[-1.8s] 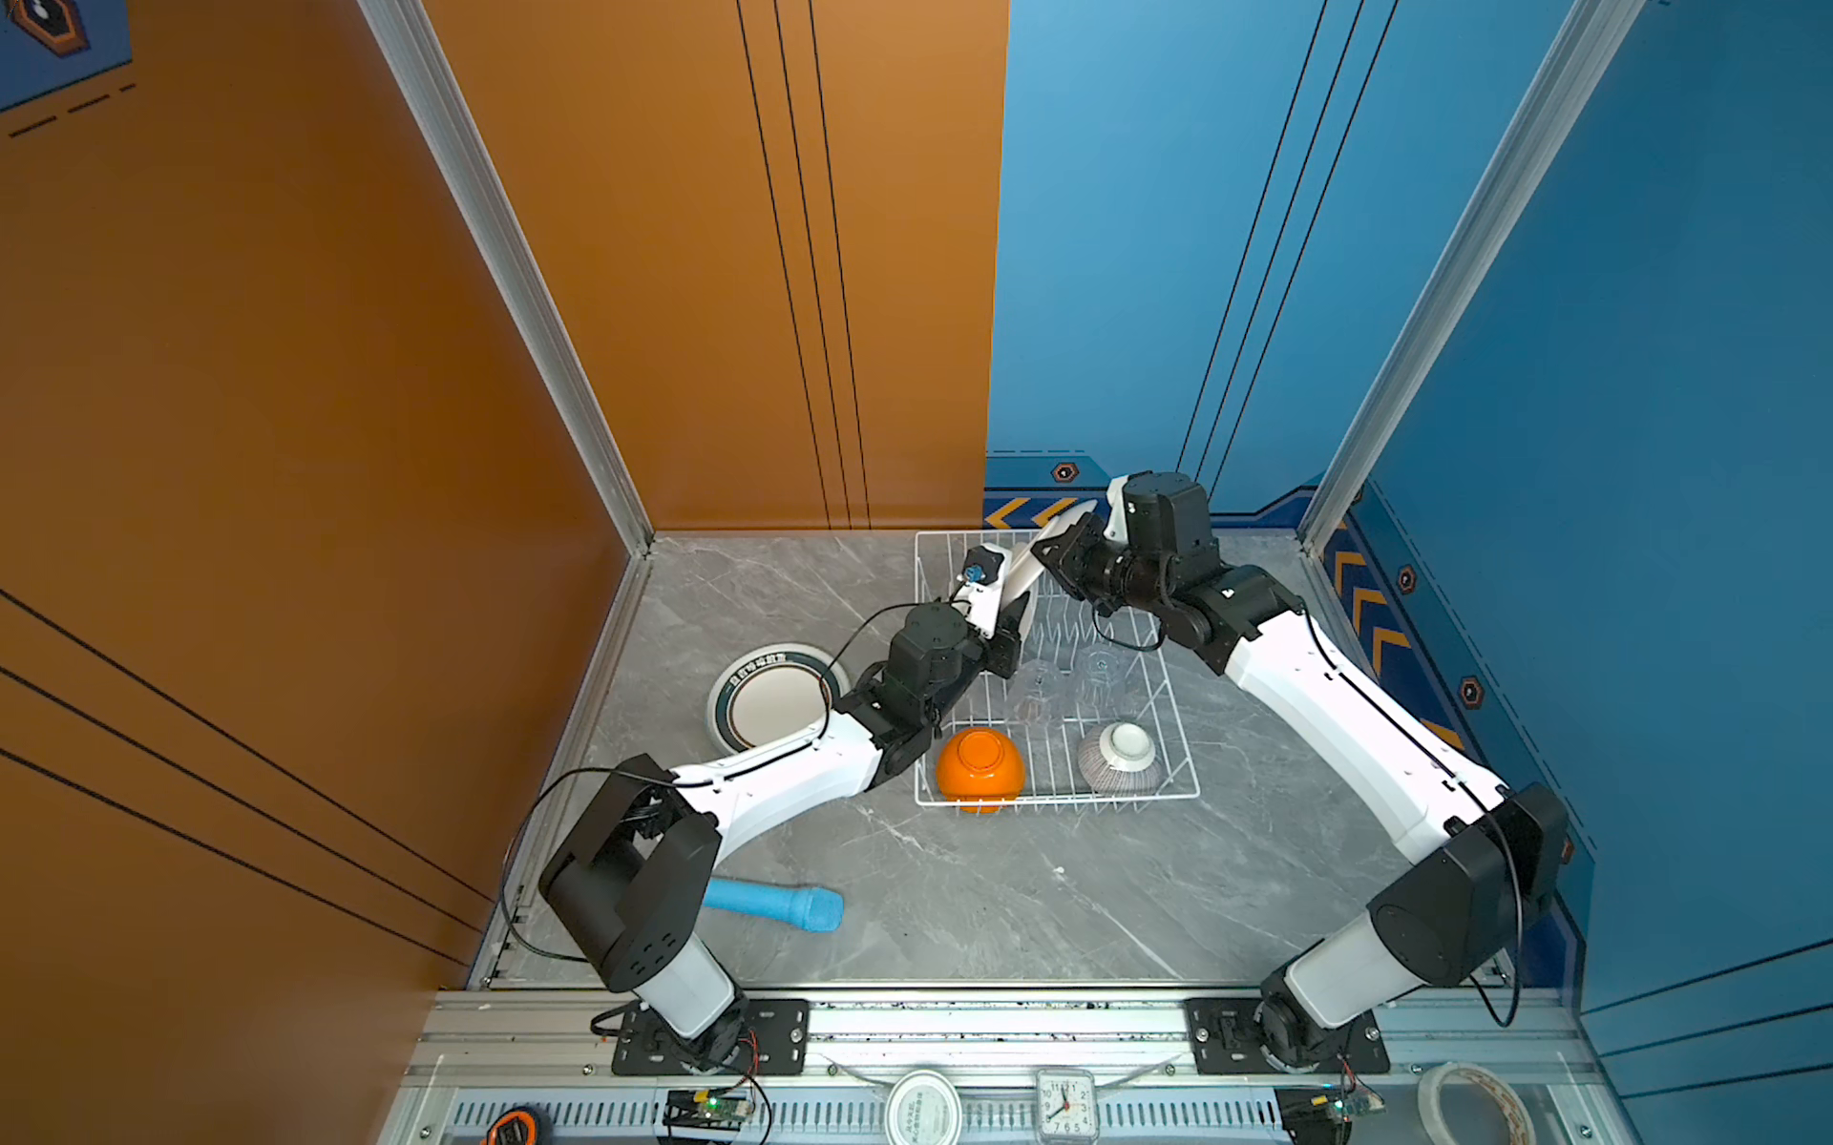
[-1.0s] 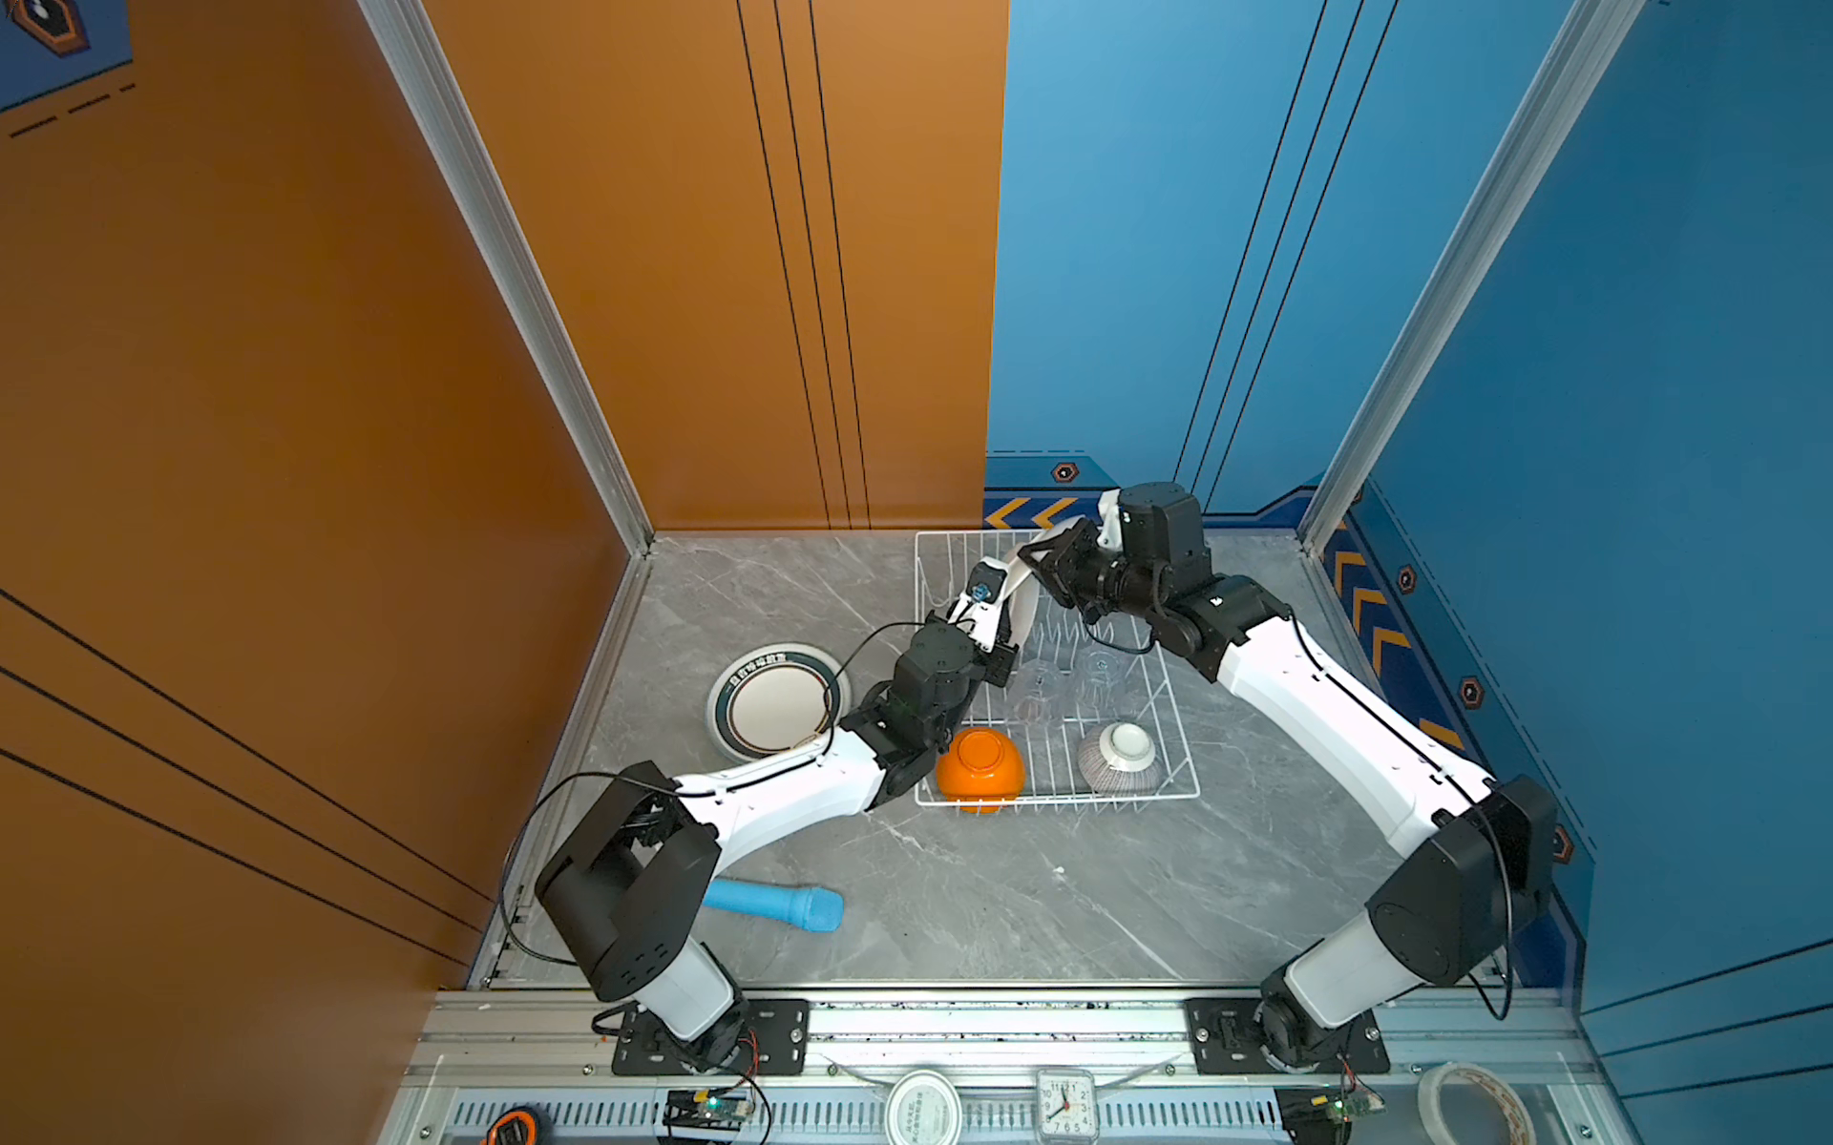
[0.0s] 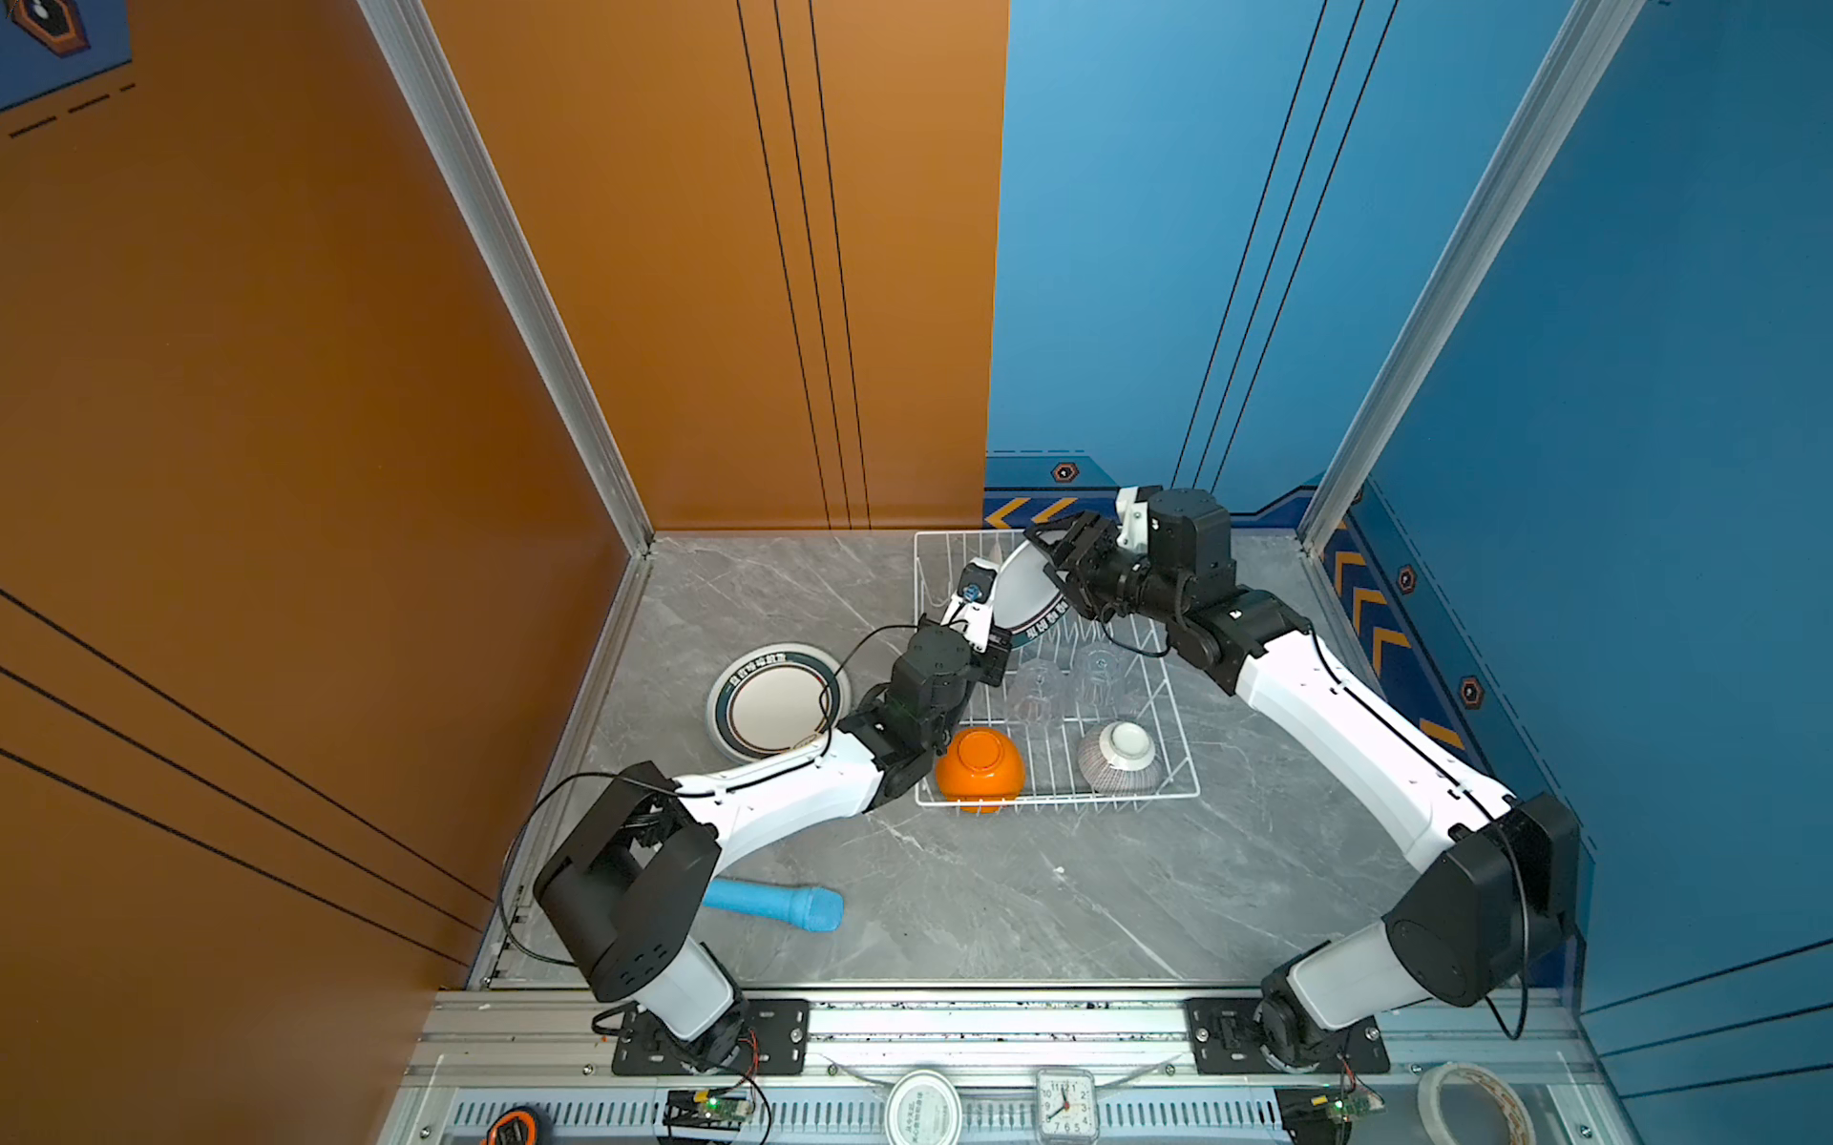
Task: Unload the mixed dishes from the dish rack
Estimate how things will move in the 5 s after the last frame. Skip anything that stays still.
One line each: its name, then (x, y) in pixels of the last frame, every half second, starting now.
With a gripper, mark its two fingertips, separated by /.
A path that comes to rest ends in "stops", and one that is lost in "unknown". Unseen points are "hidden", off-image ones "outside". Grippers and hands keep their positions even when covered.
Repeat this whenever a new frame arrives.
white plate with green and red rim: (1031, 578) (1025, 564) (889, 521) (798, 590) (775, 644) (776, 676) (777, 690) stops
robot's left gripper: (985, 592)/(989, 594) (969, 582)/(973, 583) (855, 547)/(859, 547) (753, 625)/(757, 623) (732, 682)/(734, 679) (742, 717)/(744, 714) (738, 741)/(754, 717) (727, 753)/(763, 701) (737, 748)/(784, 701) (749, 727)/(807, 690) (767, 709)/(831, 682)
robot's right gripper: (1028, 531)/(1045, 566) (1048, 534)/(1067, 571) (1056, 545)/(1083, 572) (1036, 600)/(1076, 614) (1019, 620)/(1062, 631) (994, 602)/(1037, 610) (987, 598)/(1032, 604) (977, 598)/(1023, 603) (984, 605)/(1016, 607) (992, 600)/(995, 600) (993, 589)/(997, 590)

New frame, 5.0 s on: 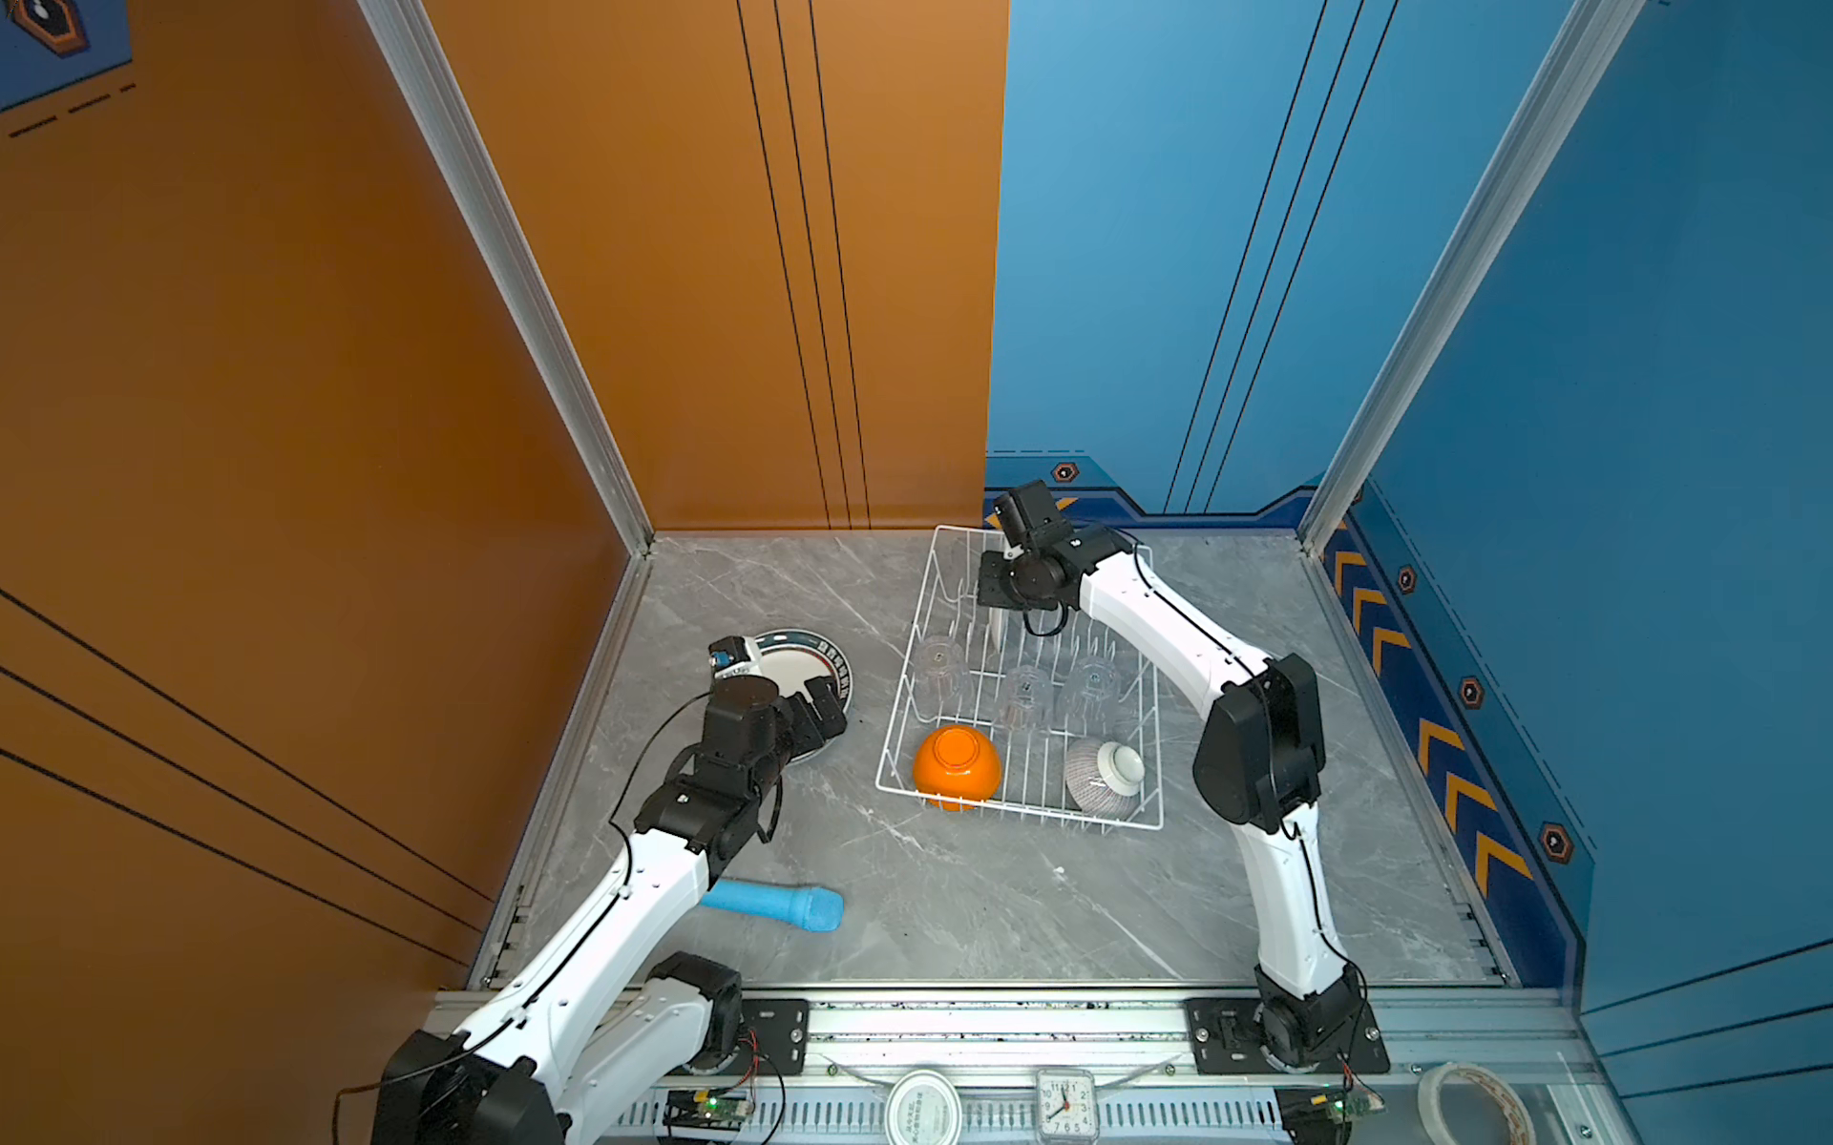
white plate with thin dark rings: (997, 581) (1019, 530) (1005, 539) (1008, 556) (1011, 562) (1011, 564) (1009, 574) (1005, 587) stops
robot's left gripper: (768, 708)/(833, 682) (827, 652)/(894, 649) (925, 589)/(991, 616) (959, 577)/(1015, 606) (978, 581)/(1017, 602) (979, 581)/(1008, 597) (969, 578)/(994, 589) (973, 586)/(978, 587) stops
robot's right gripper: (994, 588)/(997, 589) (1012, 523)/(1015, 524) (999, 542)/(1002, 543) (1005, 554)/(1008, 555) (1001, 563)/(1004, 565) (999, 563)/(1002, 565) (989, 558)/(991, 561) (975, 547)/(988, 564) stops

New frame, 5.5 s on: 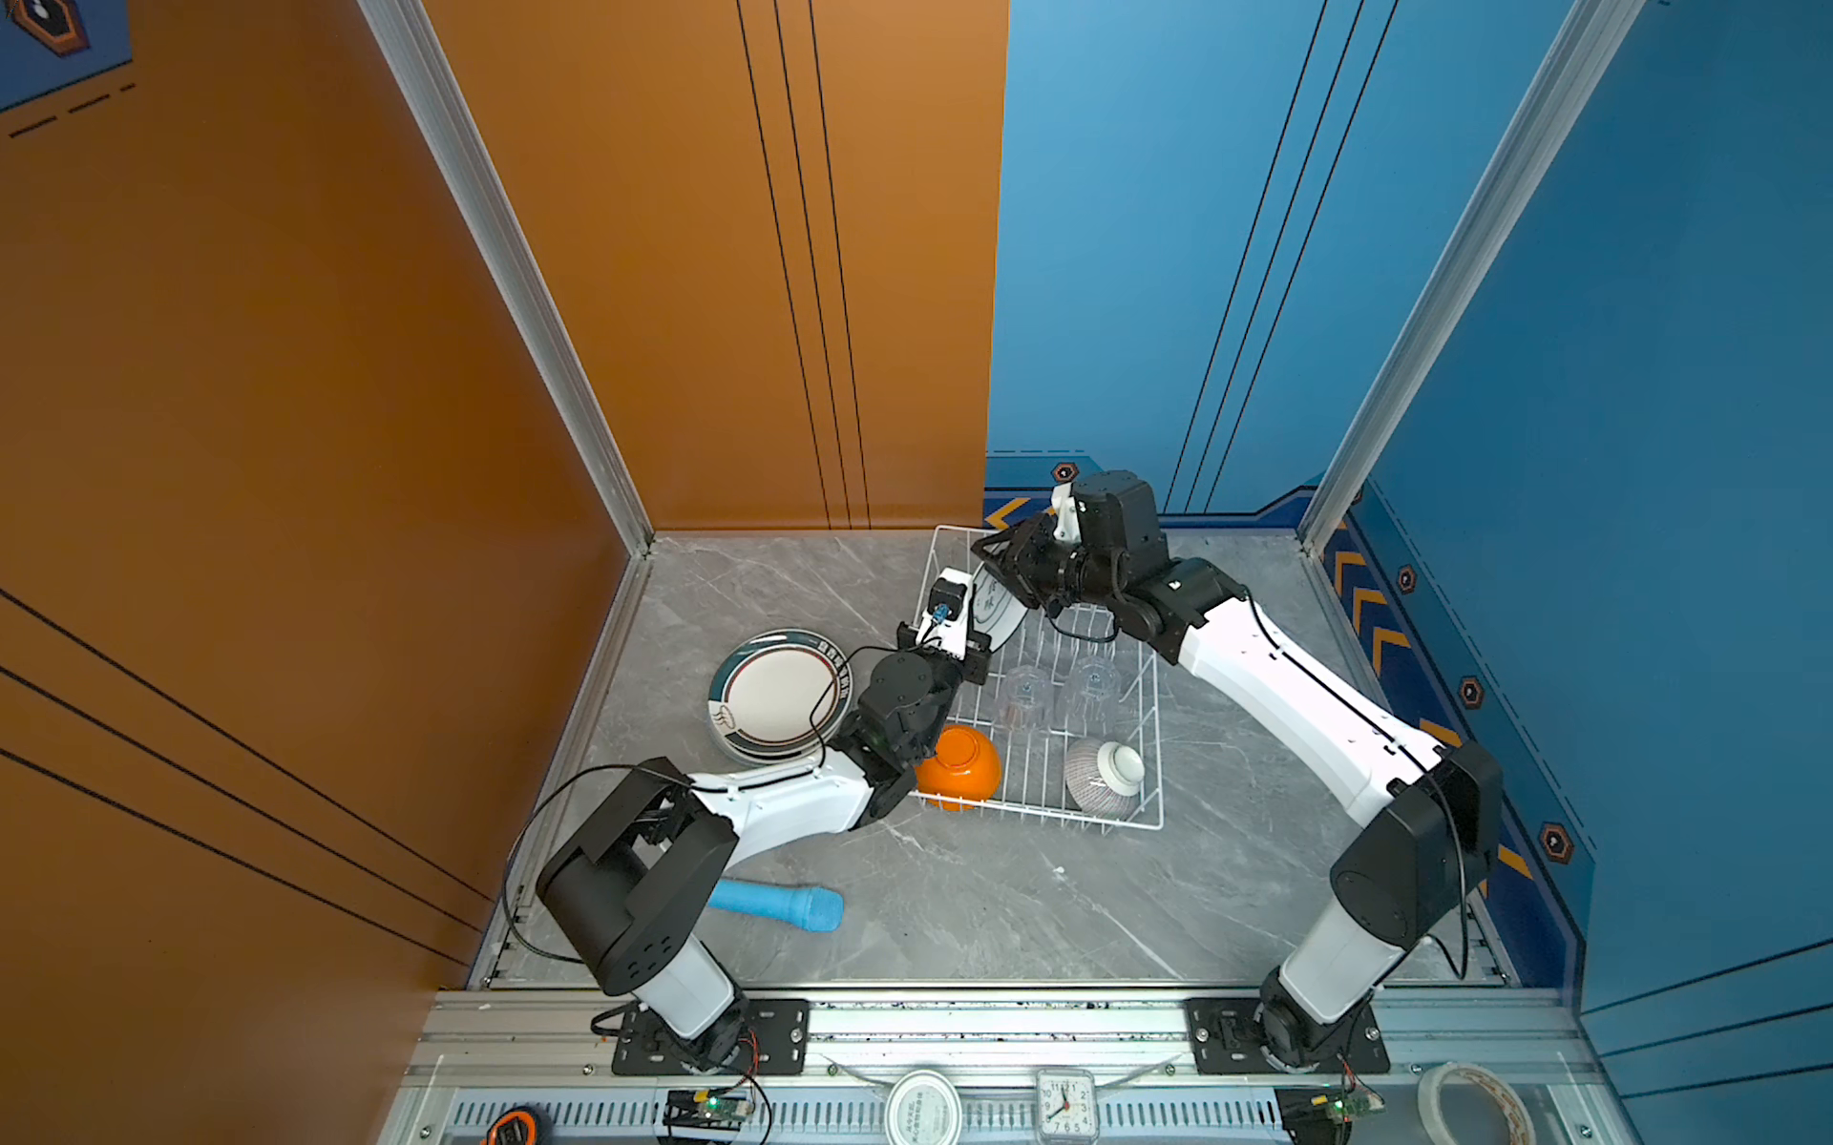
white plate with thin dark rings: (1002, 590) (948, 587) (816, 570) (772, 644) (768, 673) (779, 681) stops
robot's left gripper: (971, 586)/(976, 588) (910, 577)/(914, 577) (776, 573)/(779, 571) (723, 658)/(726, 655) (728, 671)/(730, 668) (736, 687)/(746, 673) (721, 720)/(765, 671) (735, 723)/(788, 678) (769, 722)/(830, 691) (800, 712)/(863, 690) (801, 714)/(863, 693)
robot's right gripper: (975, 546)/(988, 564) (998, 541)/(1011, 559) (1048, 586)/(1072, 598) (1059, 623)/(1087, 630) (1069, 641)/(1097, 649) (1075, 642)/(1104, 650) (1072, 654)/(1103, 660) (1034, 654)/(1082, 656) (1001, 687)/(1056, 678) (1006, 701)/(1063, 692) (1005, 702)/(1057, 695)

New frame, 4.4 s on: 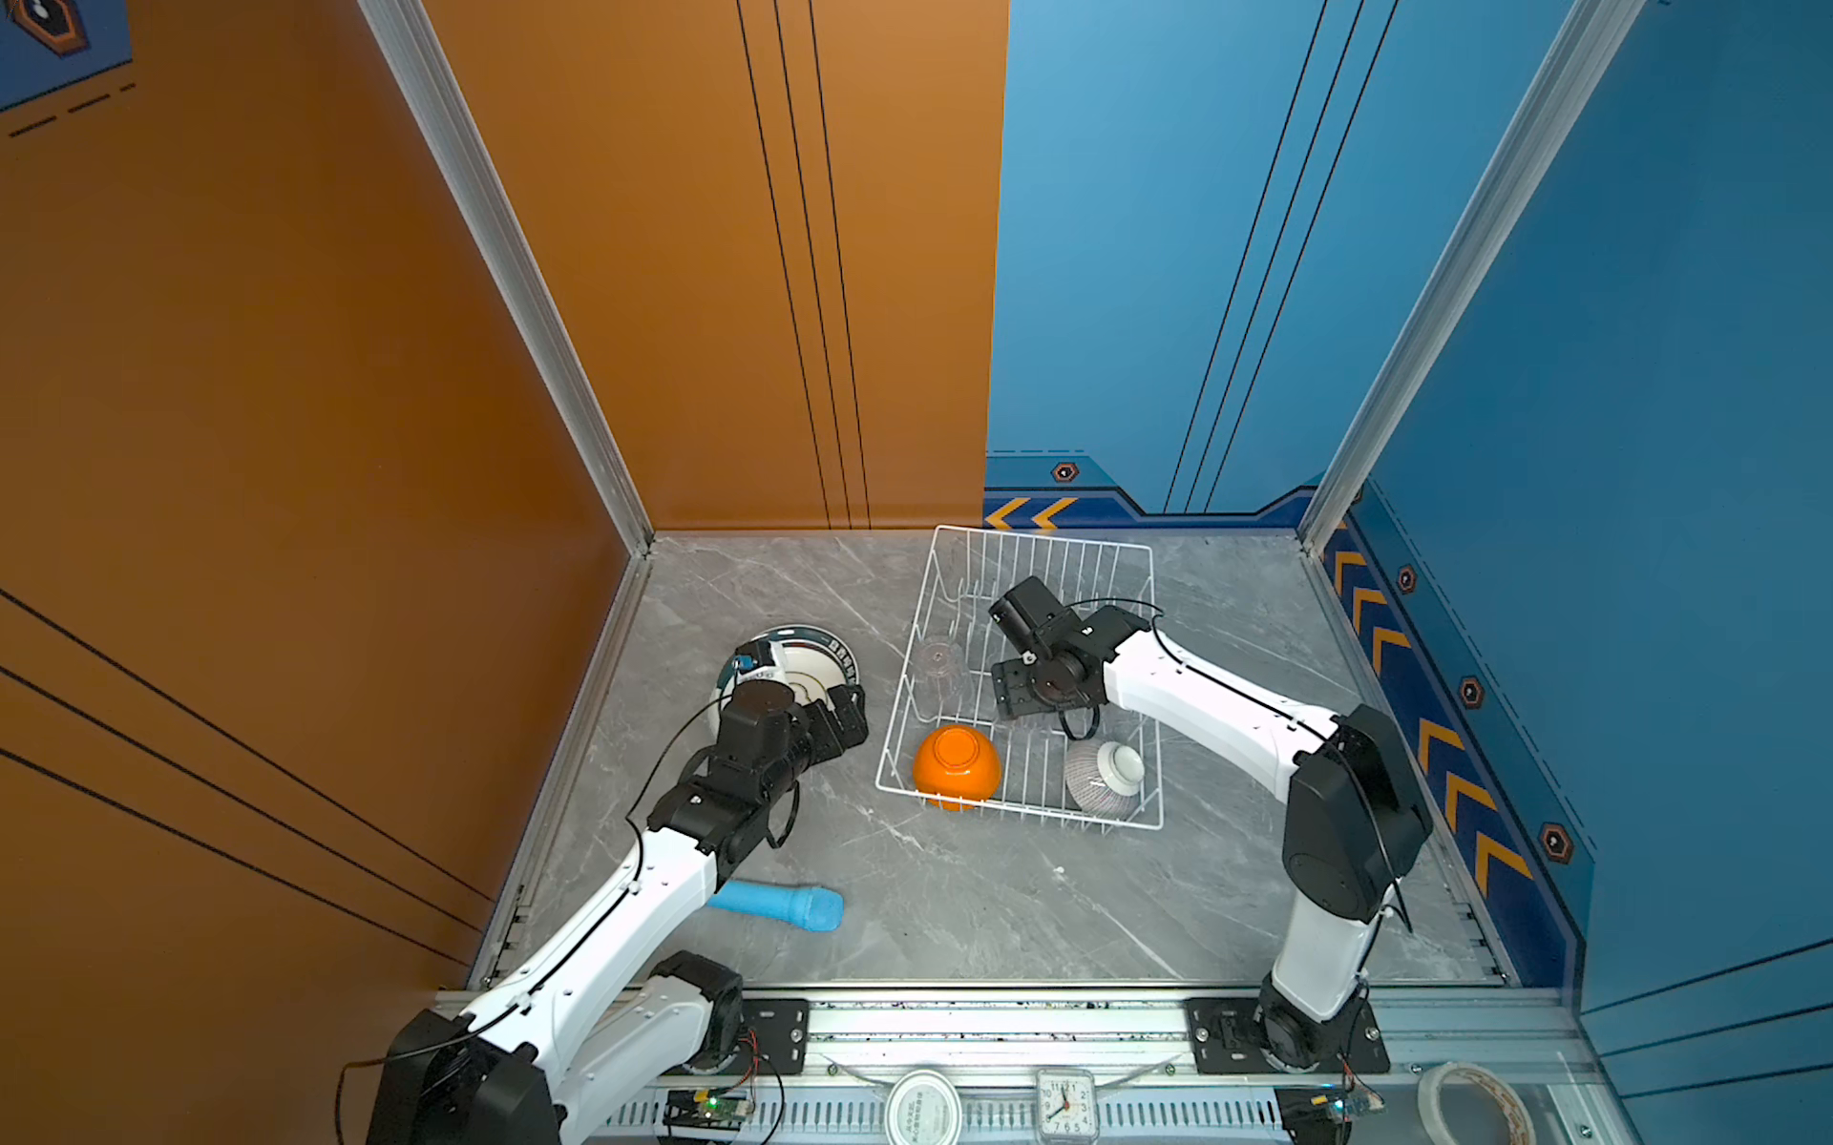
clear drinking glass: (1022, 696) (1019, 696) (1017, 693) (1009, 674) (1005, 657) (1003, 642) (1003, 637) (1005, 630) (998, 624) stops
robot's left gripper: (799, 715)/(861, 692) (801, 714)/(863, 693) (803, 712)/(865, 691) (806, 708)/(868, 689) (851, 695)/(908, 687) (910, 673)/(961, 678) (932, 660)/(984, 669) (950, 650)/(997, 661) (973, 642)/(1007, 651) (988, 636)/(1012, 646) (995, 635)/(1013, 642)
robot's right gripper: (1007, 698)/(1063, 688) (1005, 703)/(1058, 696) (1009, 698)/(1056, 693) (1001, 682)/(1048, 680) (1006, 656)/(1050, 666) (1018, 636)/(1056, 651) (1021, 636)/(1054, 655) (1024, 629)/(1052, 651) (1018, 617)/(1038, 642) stops

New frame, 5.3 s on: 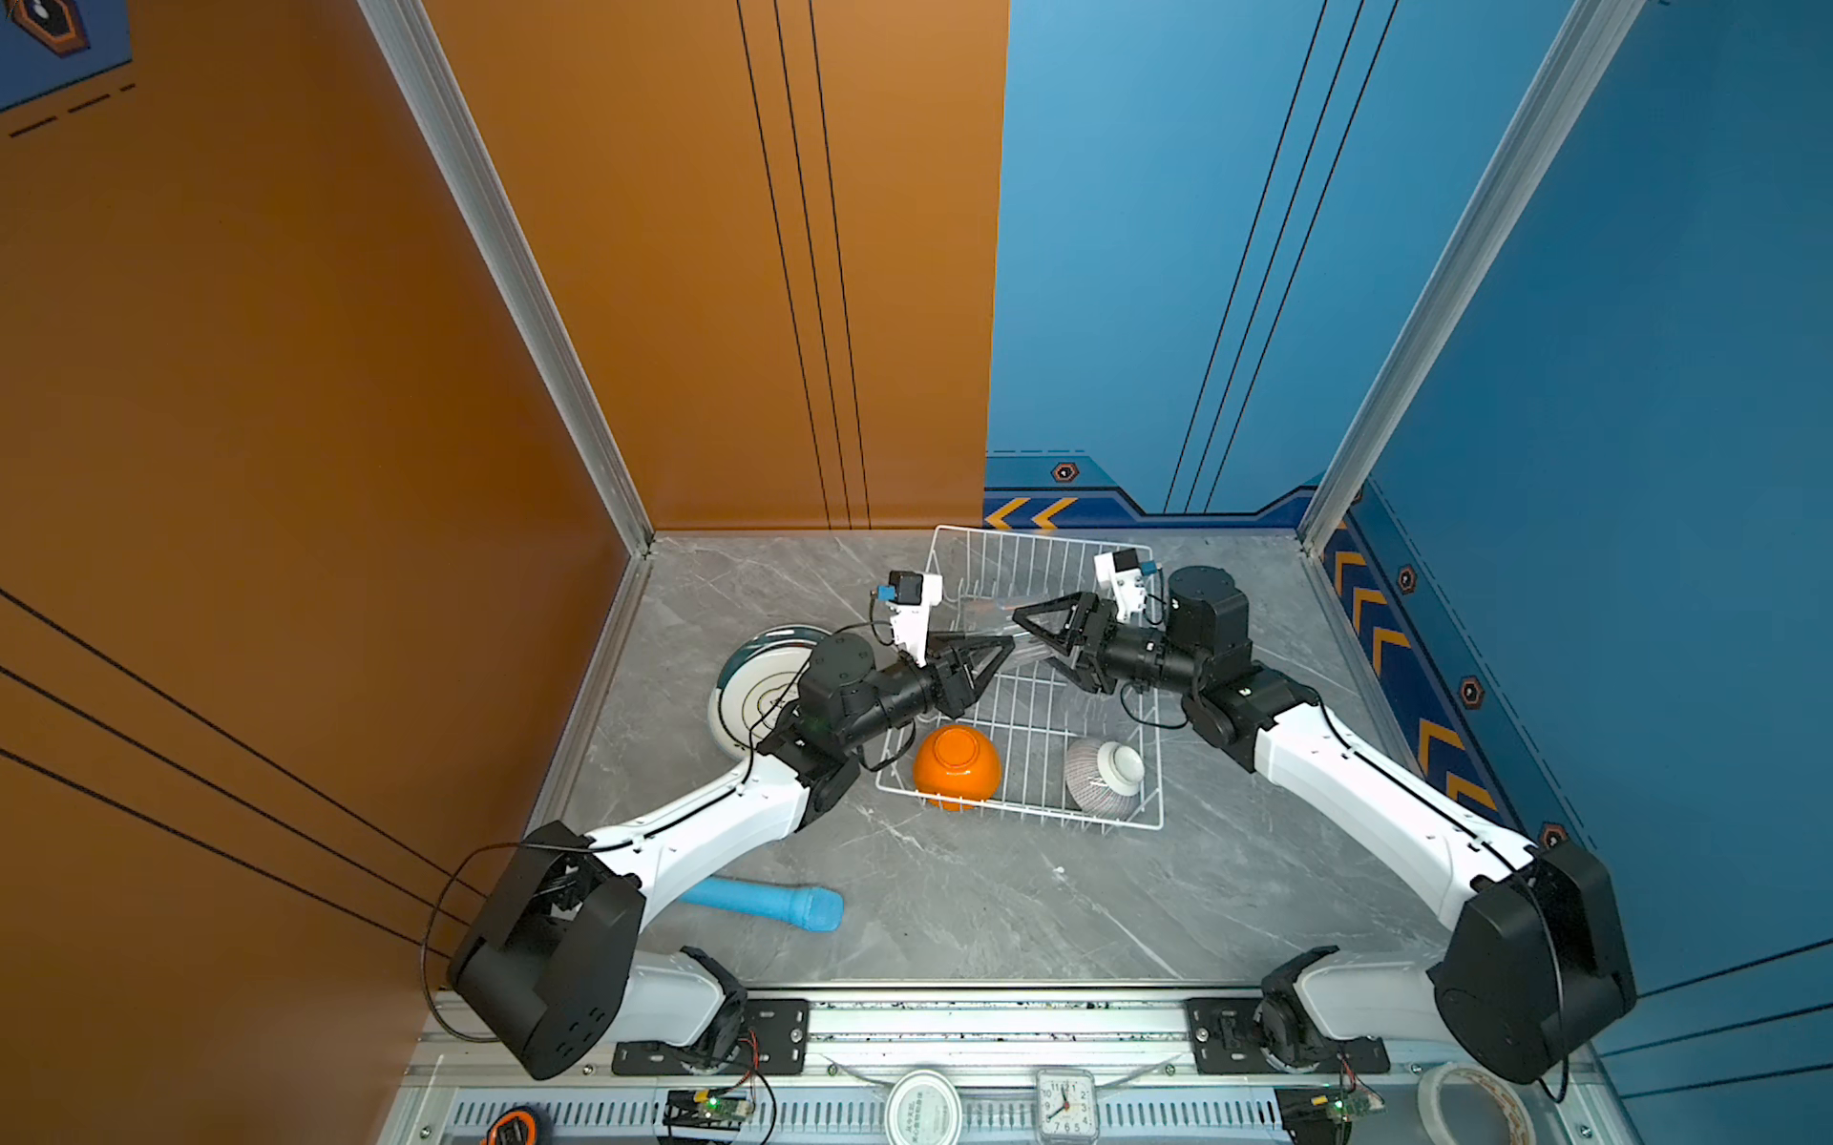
clear drinking glass: (991, 621) (994, 619) (994, 616) (980, 613) (903, 601) (812, 581) (738, 562) (721, 578) stops
robot's left gripper: (999, 637)/(1014, 644) (1011, 638)/(1018, 641) (1014, 637)/(1018, 639) (1004, 633)/(1007, 634) (939, 637)/(943, 637) (797, 561)/(802, 560) (719, 557)/(724, 555) (718, 576)/(722, 574) (729, 588)/(733, 587) (725, 599)/(756, 588) (727, 567)/(791, 549)
robot's right gripper: (1015, 618)/(1030, 645) (1018, 606)/(1030, 634) (1019, 601)/(1029, 631) (1016, 604)/(1025, 638) (1032, 605)/(1043, 639) (1050, 643)/(1080, 669) (1071, 678)/(1114, 694) (1062, 693)/(1108, 707) (1052, 708)/(1098, 721) (1044, 719)/(1090, 730) (1042, 721)/(1088, 732)

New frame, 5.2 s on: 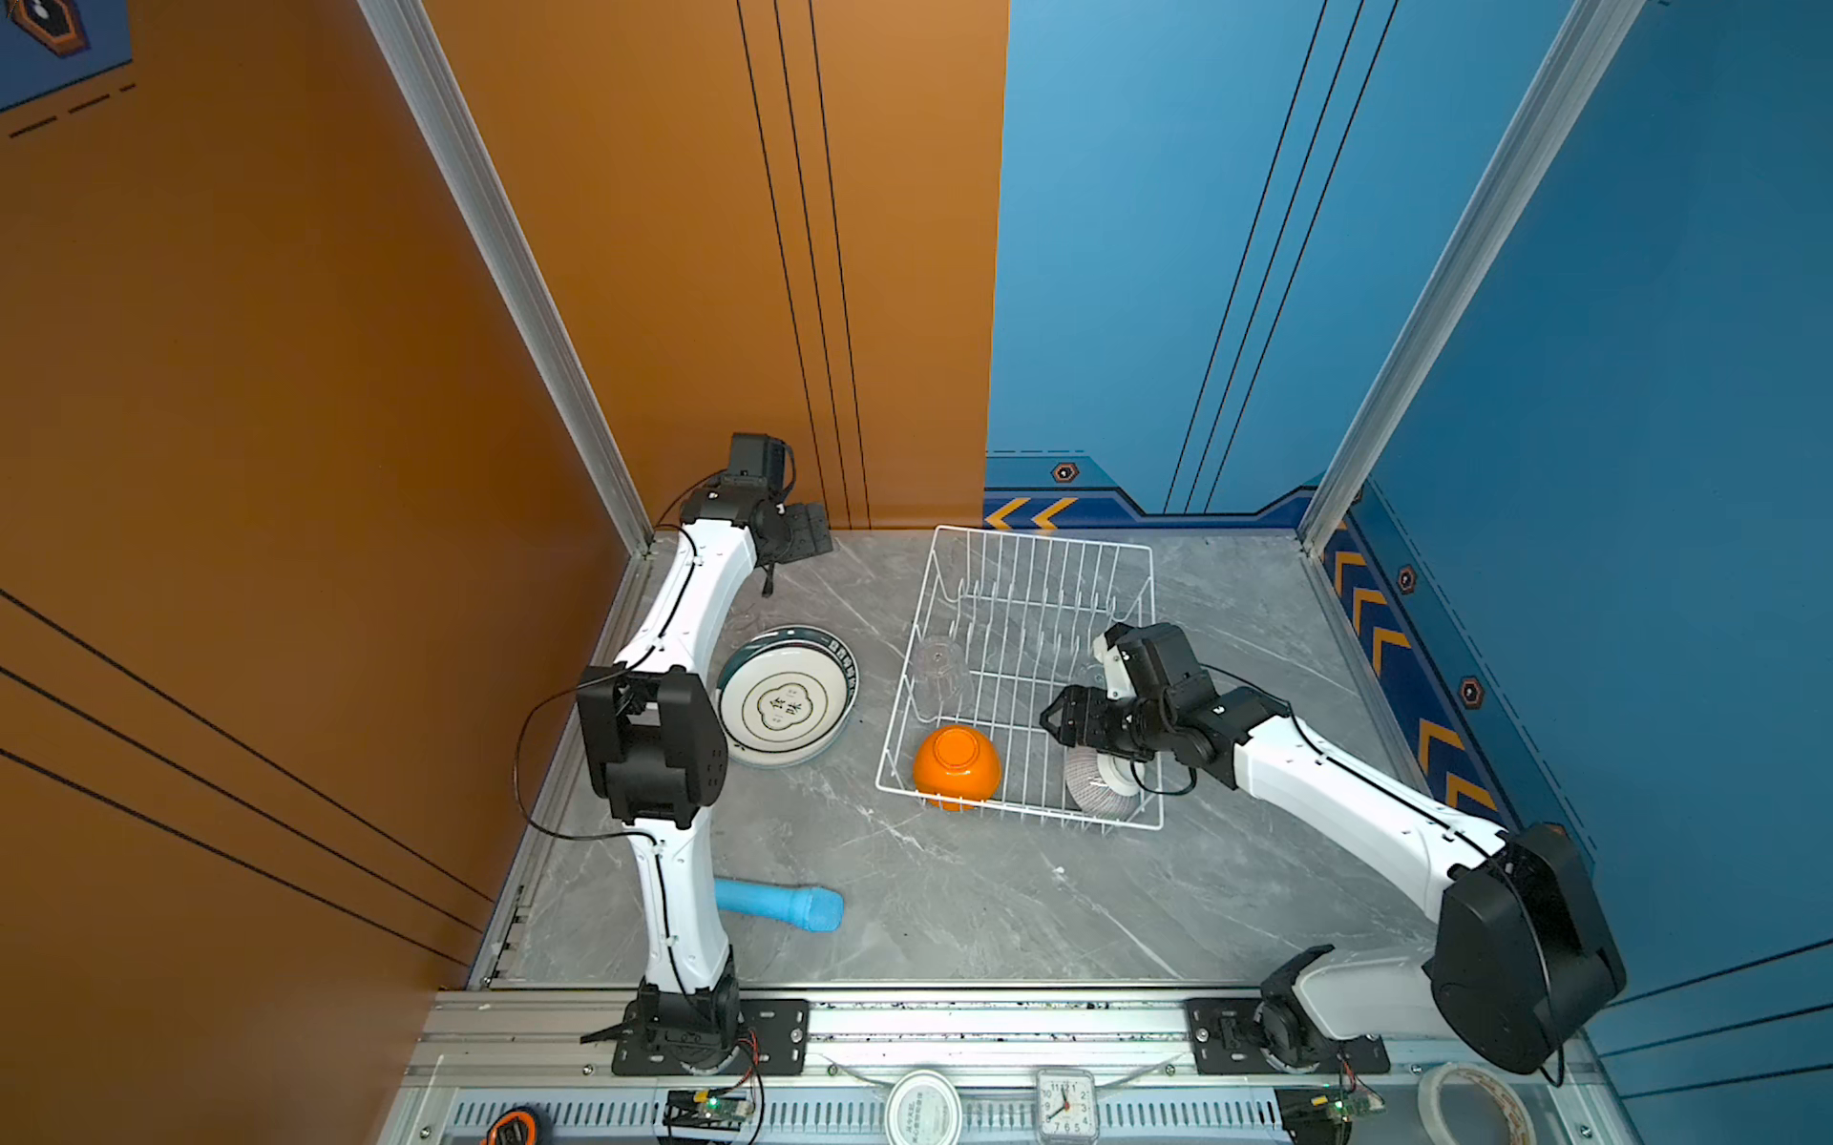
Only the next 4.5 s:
clear drinking glass: (936, 673) (936, 673) (936, 673) (936, 673) (934, 673) (939, 667) (974, 630) (965, 630) (959, 630) (951, 621)
robot's left gripper: (751, 554)/(816, 537) (828, 610)/(896, 596) (809, 658)/(878, 642) (797, 683)/(866, 666) (801, 685)/(870, 668) (817, 688)/(884, 673) (839, 683)/(903, 671) (871, 672)/(929, 665) (922, 663)/(959, 662) (957, 650)/(979, 653)
robot's right gripper: (1042, 720)/(1088, 732) (1019, 706)/(1067, 714) (943, 681)/(991, 679) (925, 672)/(973, 666) (922, 667)/(973, 658) (934, 661)/(979, 655) (978, 623)/(1021, 633) (977, 624)/(1013, 641) (974, 626)/(1003, 648) (963, 613)/(984, 638)

